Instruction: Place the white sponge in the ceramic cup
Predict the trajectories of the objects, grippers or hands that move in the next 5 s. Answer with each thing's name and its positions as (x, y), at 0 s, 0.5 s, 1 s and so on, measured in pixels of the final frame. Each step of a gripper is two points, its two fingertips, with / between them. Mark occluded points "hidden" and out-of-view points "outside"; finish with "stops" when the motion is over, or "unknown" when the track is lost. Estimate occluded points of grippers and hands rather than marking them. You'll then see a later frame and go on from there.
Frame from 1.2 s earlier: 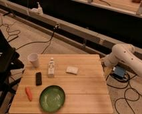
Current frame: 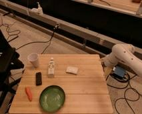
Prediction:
white sponge: (72, 70) (72, 70) (72, 70) (72, 70) (72, 70) (72, 70) (72, 70) (72, 70) (72, 70) (71, 69) (67, 62)
robot's right gripper: (104, 76)/(100, 62) (104, 76)/(100, 62) (105, 76)/(100, 62) (100, 71)/(97, 57) (84, 71)/(82, 59) (84, 72)/(82, 59) (81, 71)/(80, 58) (76, 75)/(75, 63) (74, 74)/(73, 64) (73, 70)/(73, 67) (70, 62)/(70, 62)

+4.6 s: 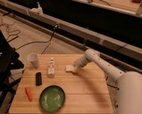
white sponge: (71, 69) (65, 60) (50, 57) (47, 58) (44, 56) (40, 54) (33, 53) (32, 54) (33, 55) stops
robot's right gripper: (73, 69)/(73, 67) (68, 60)/(68, 60) (53, 57)/(53, 56) (51, 58)/(50, 57) (51, 57)/(51, 57) (44, 52)/(43, 52) (37, 51)/(37, 50) (36, 52)/(36, 51) (39, 56)/(36, 51) (41, 58)/(35, 48) (41, 58)/(35, 47)

